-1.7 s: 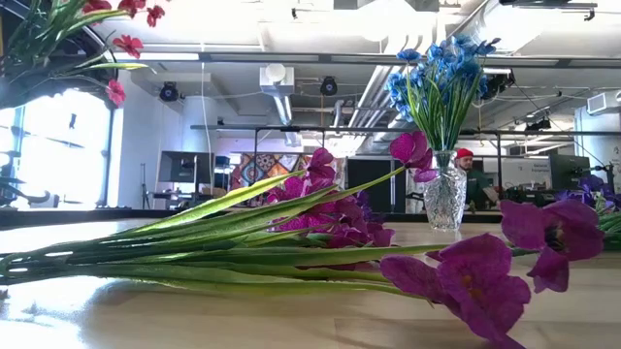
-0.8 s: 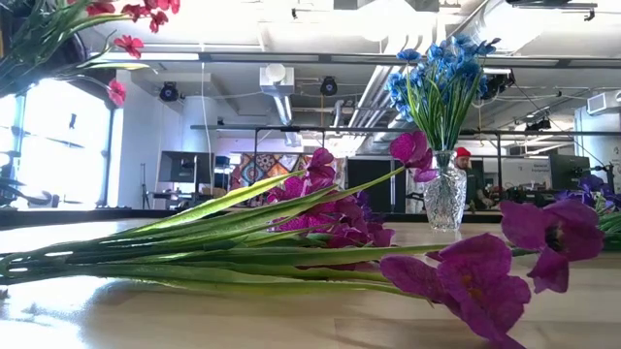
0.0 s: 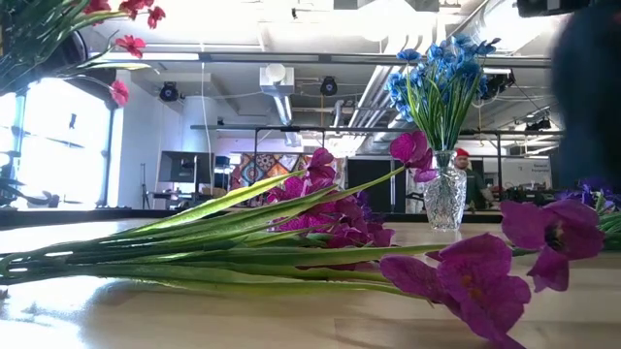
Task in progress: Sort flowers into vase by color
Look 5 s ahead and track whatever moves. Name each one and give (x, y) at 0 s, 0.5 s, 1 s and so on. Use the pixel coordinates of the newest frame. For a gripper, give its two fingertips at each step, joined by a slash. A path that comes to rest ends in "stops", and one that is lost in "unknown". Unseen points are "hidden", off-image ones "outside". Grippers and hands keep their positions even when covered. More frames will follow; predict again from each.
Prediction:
robot's left gripper: outside outside outside outside outside outside outside outside outside outside (255, 15)/outside
robot's right gripper: outside outside outside outside outside outside outside outside/(488, 39) (551, 100)/(577, 108) (578, 166)/(615, 172) (508, 159)/(555, 175)

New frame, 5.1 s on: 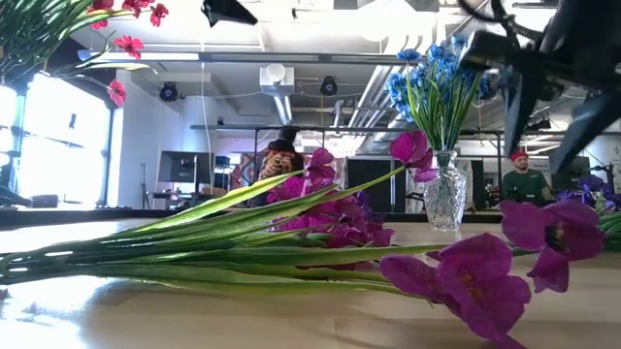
red flower bunch: (609, 231) (609, 231) (610, 232) (611, 234) (610, 230) (542, 192) (453, 119) (409, 54) hidden hidden (289, 2)
dark violet flower bunch: (598, 206) (598, 206) (598, 206) (598, 206) (596, 206) (559, 203) (523, 208) (506, 222) (484, 226) stops
robot's left gripper: (257, 25)/outside (249, 47)/(256, 27) (245, 55)/(251, 39) (236, 65)/(242, 49) (234, 66)/(241, 52) (235, 66)/(241, 52) (237, 63)/(242, 44) (243, 48)/(247, 23) outside outside outside
robot's right gripper: (511, 169)/(555, 182) (548, 234)/(592, 240) (572, 227)/(619, 228) (559, 227)/(605, 227) (553, 266)/(597, 268) (536, 241)/(537, 241) (470, 105)/(470, 105) (406, 23)/(406, 23) outside outside outside

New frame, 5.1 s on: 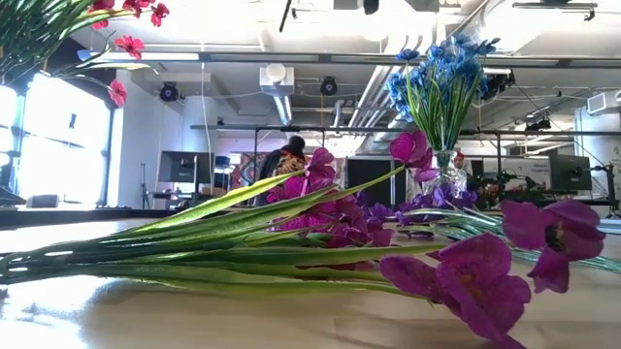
robot's right gripper: outside outside outside outside outside outside/(312, 5) outside/(316, 14) outside/(315, 14) (312, 3)/(318, 19) stops

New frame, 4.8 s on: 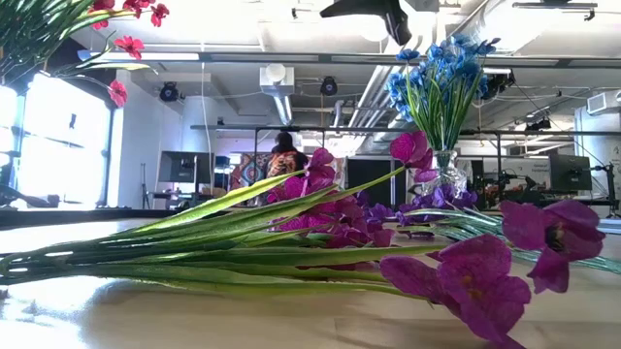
robot's right gripper: (315, 8)/(321, 23) (316, 3)/(323, 20) outside/(326, 18) (321, 2)/(328, 19) outside/(328, 18) outside/(329, 14) outside/(330, 9) outside/(331, 5) stops

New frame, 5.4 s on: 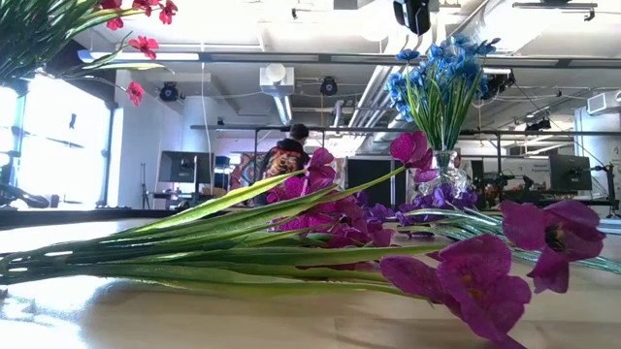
robot's left gripper: outside outside outside outside (288, 8)/outside (301, 72)/(306, 55) (300, 109)/(304, 97) (298, 149)/(302, 140) (293, 152)/(296, 142) (285, 180)/(288, 174) (280, 206)/(283, 203)
robot's right gripper: outside/(331, 4) outside/(331, 5) outside outside/(353, 6) (393, 18)/(407, 36) (400, 26)/(414, 43) (392, 32)/(405, 48) (390, 38)/(404, 54) (391, 54)/(407, 69) (396, 63)/(412, 78) (399, 65)/(416, 80)

